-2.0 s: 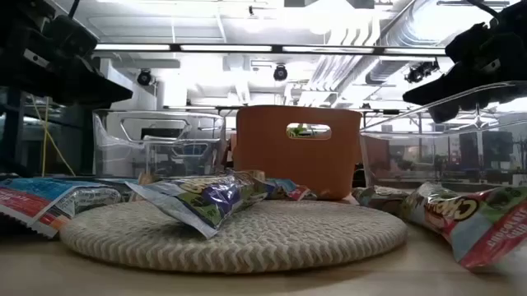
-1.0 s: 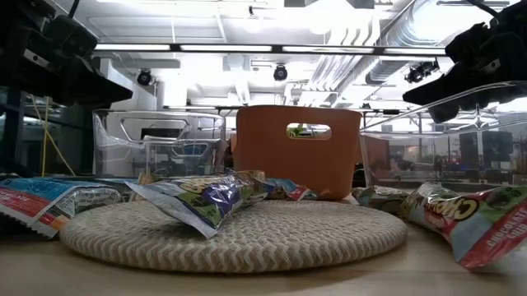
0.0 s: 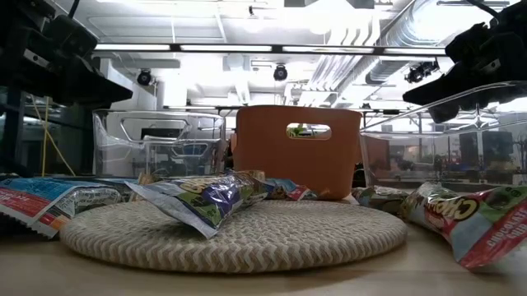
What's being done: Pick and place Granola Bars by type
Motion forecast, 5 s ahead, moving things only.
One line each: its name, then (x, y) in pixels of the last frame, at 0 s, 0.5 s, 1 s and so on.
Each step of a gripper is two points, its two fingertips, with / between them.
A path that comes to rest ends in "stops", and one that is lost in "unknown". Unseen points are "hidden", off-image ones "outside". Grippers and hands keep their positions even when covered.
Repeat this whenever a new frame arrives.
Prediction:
robot's right gripper: (406, 97)/(406, 97) (406, 97)/(406, 97) (406, 97)/(406, 97) (405, 91)/(405, 91) (409, 17)/(409, 18) outside outside outside outside outside (405, 150)/(427, 157)

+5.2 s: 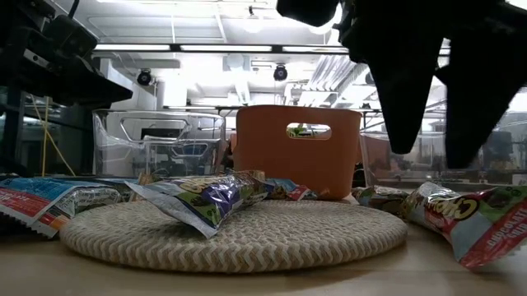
green and red Chewy granola bar: (468, 219) (474, 219) (479, 221) (482, 216) (392, 108) (321, 21) hidden (492, 71) (480, 141) (475, 176) (476, 190)
robot's right gripper: (403, 153)/(450, 164) (406, 220)/(473, 225) (392, 223)/(446, 224) (426, 230)/(464, 230) (397, 186)/(421, 190) (290, 10)/(306, 19) outside (487, 87)/(497, 86) (462, 161)/(468, 161) (459, 166)/(471, 167) (424, 125)/(441, 134)

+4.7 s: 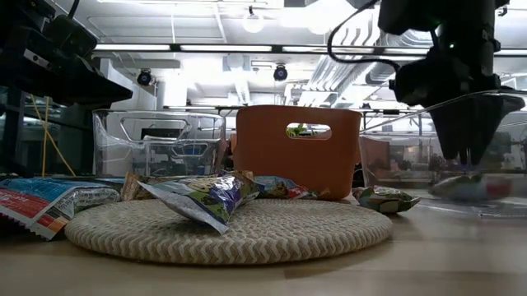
robot's right gripper: (451, 161)/(466, 164) (385, 80)/(400, 96) outside/(322, 7) outside (261, 50)/(270, 73) (266, 121)/(276, 133) (257, 146)/(271, 151) (254, 156)/(268, 161) (253, 134)/(268, 144) (215, 29)/(231, 61) (201, 18)/(220, 65)

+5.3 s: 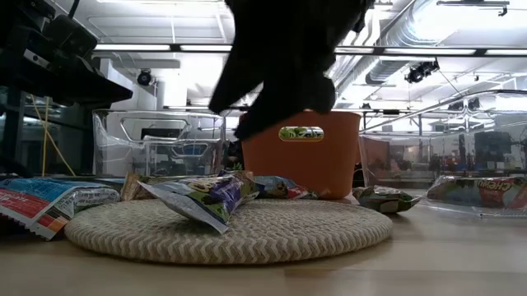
blue and red Chewy granola bar: (265, 187) (265, 187) (265, 187) (264, 187) (259, 187) (254, 187) (247, 184) (242, 176) (233, 138) (224, 89) hidden
robot's right gripper: (210, 109)/(233, 132) (249, 169)/(267, 169) (270, 178)/(287, 173) (267, 180)/(285, 174) (261, 202)/(281, 195) (259, 199)/(272, 196) (259, 194)/(269, 193) (262, 172)/(268, 173) (259, 150)/(264, 152) (242, 13)/(247, 19) outside

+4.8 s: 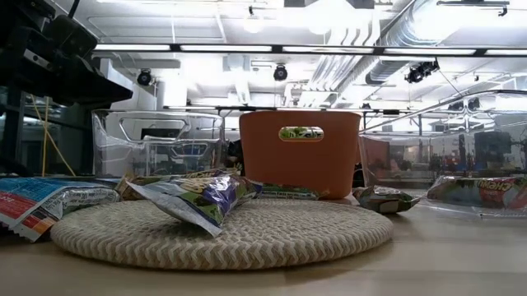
blue and red Chewy granola bar: hidden hidden (361, 20) (436, 62) (466, 137) (455, 187) (455, 191) stops
robot's right gripper: outside outside outside (474, 49)/(476, 49) (490, 123)/(493, 123) (488, 162)/(504, 163) (476, 134)/(500, 137) (414, 47)/(431, 66) outside outside outside

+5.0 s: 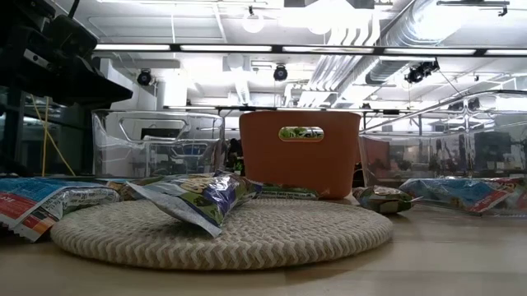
robot's right gripper: outside outside outside outside outside (375, 37)/(433, 69) (322, 153)/(370, 171) (346, 169)/(388, 177) (348, 172)/(384, 175) (353, 176)/(389, 177) (357, 192)/(393, 191)

